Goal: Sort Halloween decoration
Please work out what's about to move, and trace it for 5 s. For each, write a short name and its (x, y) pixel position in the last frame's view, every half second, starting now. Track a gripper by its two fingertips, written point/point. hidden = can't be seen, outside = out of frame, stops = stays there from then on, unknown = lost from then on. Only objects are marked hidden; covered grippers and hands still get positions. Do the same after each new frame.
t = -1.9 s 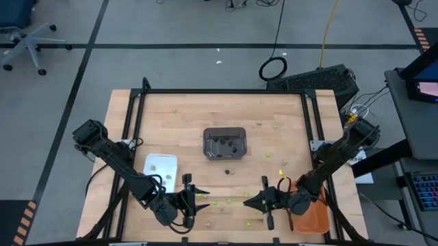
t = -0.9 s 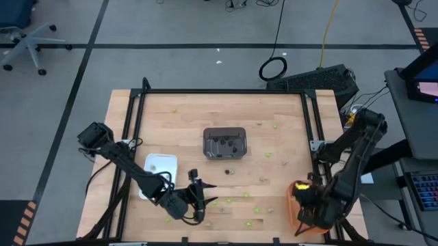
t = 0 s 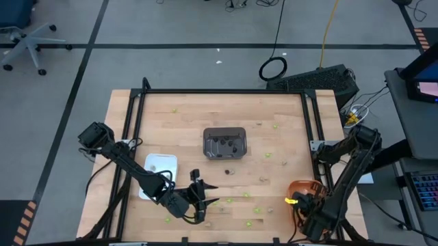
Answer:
robot's left gripper: (218, 188)/(219, 198) (211, 189)/(213, 199) (208, 195)/(209, 205) (204, 191)/(206, 202) (204, 190)/(206, 201) (206, 191)/(208, 199) (206, 194)/(207, 196) (206, 194)/(207, 196) (207, 193)/(208, 196) stops
robot's right gripper: (306, 206)/(307, 203) (304, 210)/(306, 206) (284, 213)/(284, 208) (275, 220)/(276, 214) (272, 217)/(272, 212) stops

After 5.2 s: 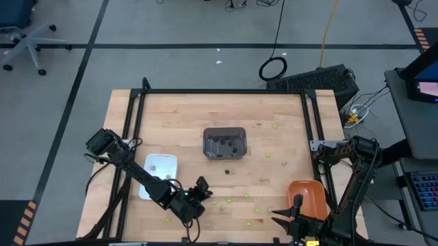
robot's left gripper: (212, 193)/(210, 195) (213, 196)/(213, 198) (201, 192)/(200, 195) (171, 170)/(171, 172) (165, 167)/(166, 170) (165, 168)/(166, 170) (164, 166)/(166, 172) (176, 172)/(178, 178) (199, 178)/(200, 186) (202, 183)/(203, 191) (202, 183)/(203, 191)
robot's right gripper: (272, 217)/(272, 212) (272, 217)/(272, 212) (272, 217)/(272, 212) (272, 217)/(272, 212) (272, 217)/(272, 212) (270, 216)/(271, 211) (270, 216)/(271, 211) (266, 216)/(266, 211) (249, 205)/(250, 200) (250, 202)/(251, 197) (247, 198)/(248, 191)

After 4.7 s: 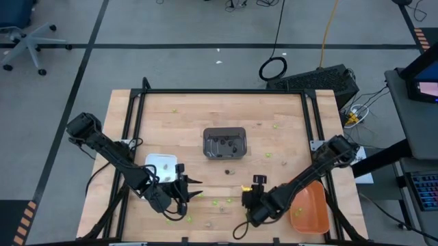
robot's left gripper: (202, 183)/(203, 191) (202, 183)/(203, 191) (203, 183)/(204, 191) (205, 174)/(208, 181) (208, 169)/(211, 176) (208, 168)/(211, 175) (209, 166)/(211, 172) (209, 169)/(212, 175) (209, 175)/(211, 182) (208, 181)/(209, 188) (206, 183)/(207, 191)
robot's right gripper: (249, 199)/(250, 192) (248, 198)/(248, 191) (245, 195)/(245, 195) (242, 194)/(242, 194) (242, 193)/(242, 193) (245, 198)/(245, 198) (244, 193)/(244, 193) (242, 185)/(242, 185) (240, 186)/(240, 186) (239, 197)/(239, 197) (258, 205)/(258, 205)

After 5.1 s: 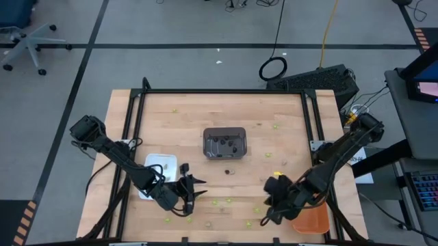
robot's left gripper: (207, 182)/(207, 190) (208, 175)/(210, 183) (205, 164)/(207, 171) (187, 138)/(190, 145) (179, 132)/(183, 138) (180, 132)/(183, 138) (180, 132)/(184, 138) (180, 132)/(184, 138) stops
robot's right gripper: (265, 204)/(265, 204) (303, 198)/(303, 198) (305, 200)/(306, 199) (307, 200)/(310, 195) (276, 168)/(279, 163) (257, 127)/(258, 123) (257, 118)/(259, 111) (258, 125)/(259, 118) (257, 125)/(259, 117) (258, 125)/(259, 120) (259, 124)/(259, 123)

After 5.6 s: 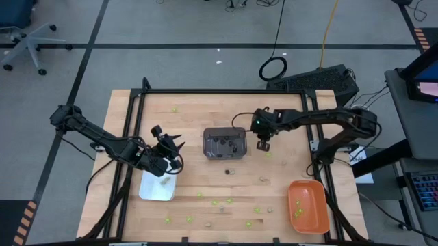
small translucent gray decoration: hidden hidden hidden hidden hidden hidden hidden (227, 190) (223, 193) (219, 192) (218, 192)
robot's left gripper: (182, 135)/(185, 141) (182, 135)/(185, 141) (183, 137)/(186, 143) (185, 138)/(189, 144) (186, 140)/(190, 146) (187, 141)/(190, 147) (191, 148)/(193, 155) (200, 192)/(198, 199) (212, 193)/(210, 199) (216, 194)/(212, 200) (219, 190)/(215, 195)
robot's right gripper: (257, 135)/(257, 135) (255, 149)/(255, 148) (255, 164)/(256, 160) (257, 180)/(259, 173) (256, 180)/(259, 174) (258, 177)/(258, 176) (246, 181)/(246, 180) (226, 191)/(226, 190) (221, 196)/(221, 194) (218, 194)/(218, 192) (217, 194)/(217, 192)

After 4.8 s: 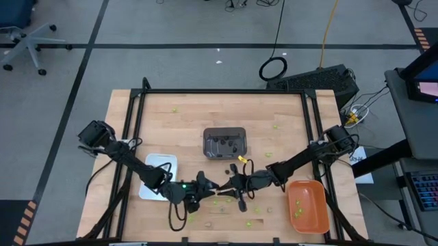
robot's right gripper: (217, 193)/(217, 192) (217, 194)/(217, 192) (217, 194)/(217, 192) (217, 194)/(217, 192) (217, 195)/(216, 190) (220, 194)/(219, 184) (228, 191)/(228, 181) (233, 193)/(234, 183) (234, 195)/(235, 185) stops

